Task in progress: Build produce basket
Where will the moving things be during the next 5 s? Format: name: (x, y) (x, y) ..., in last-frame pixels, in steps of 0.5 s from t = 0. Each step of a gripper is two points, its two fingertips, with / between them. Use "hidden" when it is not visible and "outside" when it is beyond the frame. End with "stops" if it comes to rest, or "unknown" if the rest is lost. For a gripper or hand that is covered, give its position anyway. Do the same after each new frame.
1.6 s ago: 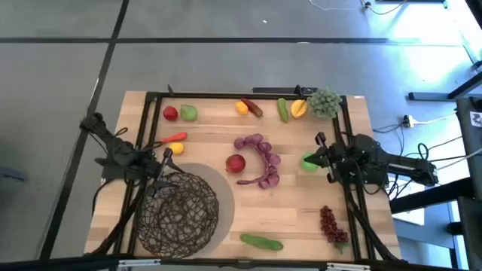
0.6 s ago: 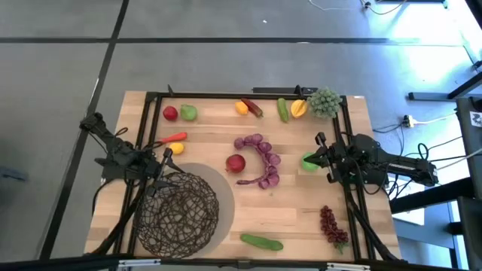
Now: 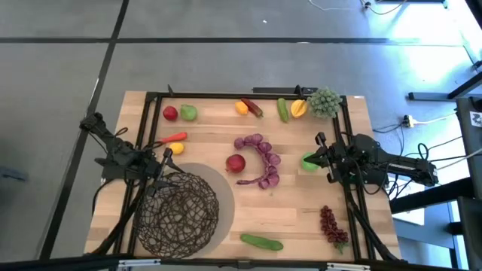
robot's left gripper: (185, 174)/(180, 186) (185, 174)/(180, 186) (185, 173)/(180, 186) (180, 143)/(181, 156) (172, 125)/(176, 136) (173, 129)/(180, 136) (171, 116)/(182, 118) (173, 110)/(183, 113) (172, 106)/(182, 110) (177, 103)/(185, 109) (178, 102)/(186, 108)
robot's right gripper: (304, 160)/(304, 160) (304, 160)/(304, 160) (304, 160)/(304, 160) (304, 160)/(304, 160) (304, 160)/(304, 160) (307, 143)/(307, 142) (299, 136)/(299, 136) stops

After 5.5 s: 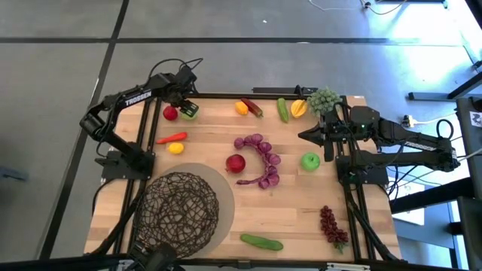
green pear: (188, 113) (188, 113) (188, 113) (188, 113) (188, 113) (188, 113) (188, 113) (186, 111) (186, 124) (191, 151) (182, 180)
robot's left gripper: (179, 103)/(185, 107) (180, 104)/(186, 108) (180, 104)/(186, 108) (181, 105)/(185, 108) (182, 105)/(185, 107) (183, 106)/(183, 106) (184, 106)/(184, 106) (182, 106)/(182, 106) (182, 119)/(182, 119) (183, 147)/(183, 147) (175, 172)/(175, 172)

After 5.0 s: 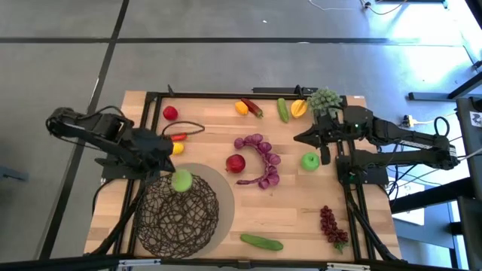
green pear: (182, 180) (176, 193) (177, 200) (180, 199) (183, 199) stops
robot's left gripper: (175, 172)/(175, 172) (171, 189)/(171, 189) (174, 197)/(174, 197) (178, 196)/(178, 196) (179, 196)/(179, 196) (177, 195)/(177, 196) (175, 193)/(176, 196) (173, 192)/(173, 195) (178, 161)/(179, 164) (176, 131)/(179, 132) (178, 121)/(180, 121)
robot's right gripper: (292, 139)/(292, 139) (275, 136)/(275, 136) (255, 141)/(255, 141) (252, 149)/(252, 149) (252, 150)/(252, 150) (252, 150)/(252, 150) (252, 150)/(252, 150) (252, 150)/(252, 150) (252, 150)/(252, 150) (251, 150)/(251, 150) (251, 127)/(251, 127)

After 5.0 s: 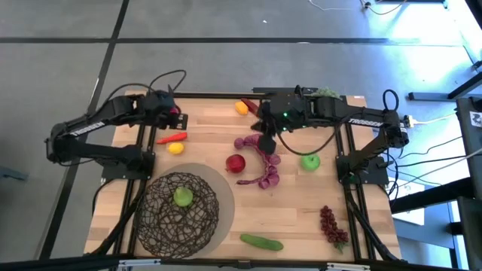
robot's left gripper: (178, 121)/(180, 121) (177, 116)/(180, 116) (178, 116)/(180, 117) (181, 120)/(183, 121) (185, 127)/(186, 129) (187, 135)/(187, 138) (188, 140)/(187, 143) (192, 143)/(191, 146) (194, 141)/(193, 144) stops
robot's right gripper: (251, 127)/(251, 127) (250, 119)/(250, 119) (250, 120)/(253, 113) (255, 127)/(260, 122) (280, 129)/(288, 124) (288, 137)/(297, 134) (291, 149)/(300, 146) (312, 158)/(321, 155) (312, 159)/(320, 156) (310, 160)/(318, 158) (307, 159)/(314, 157)

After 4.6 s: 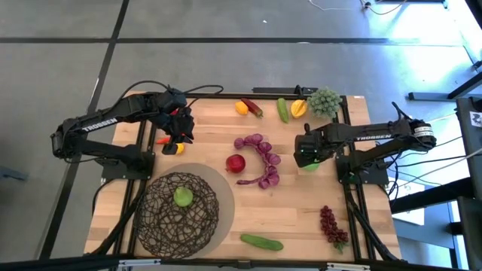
green apple: (310, 161) (310, 161) (310, 161) (310, 161) (310, 161) (310, 161) (309, 160) (303, 149) (291, 132) (285, 134) (283, 135)
robot's right gripper: (309, 160)/(318, 157) (308, 159)/(314, 157) (311, 159)/(316, 158) (311, 159)/(315, 157) (311, 159)/(315, 158) (312, 159)/(313, 158) (312, 157)/(312, 157) (306, 147)/(306, 147) (293, 132)/(293, 132) (289, 134)/(289, 134) (287, 135)/(287, 135)

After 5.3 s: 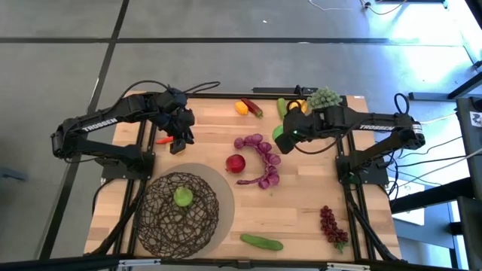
green apple: (282, 135) (282, 135) (282, 135) (282, 135) (282, 135) (282, 135) (282, 135) (282, 134) (278, 133) (268, 128) (257, 124)
robot's left gripper: (194, 138)/(194, 143) (193, 139)/(193, 144) (192, 142)/(191, 147) (191, 142)/(189, 147) (191, 142)/(186, 152) (192, 138)/(185, 151) (192, 132)/(186, 146) (193, 129)/(187, 143) (200, 122)/(199, 136) (210, 112)/(212, 126) (234, 113)/(233, 130)
robot's right gripper: (287, 133)/(287, 133) (287, 133)/(287, 133) (287, 133)/(287, 133) (287, 133)/(287, 133) (287, 132)/(287, 132) (287, 132)/(287, 132) (287, 132)/(287, 132) (287, 132)/(287, 132) (283, 131)/(283, 131) (276, 128)/(276, 128) (260, 122)/(260, 122)

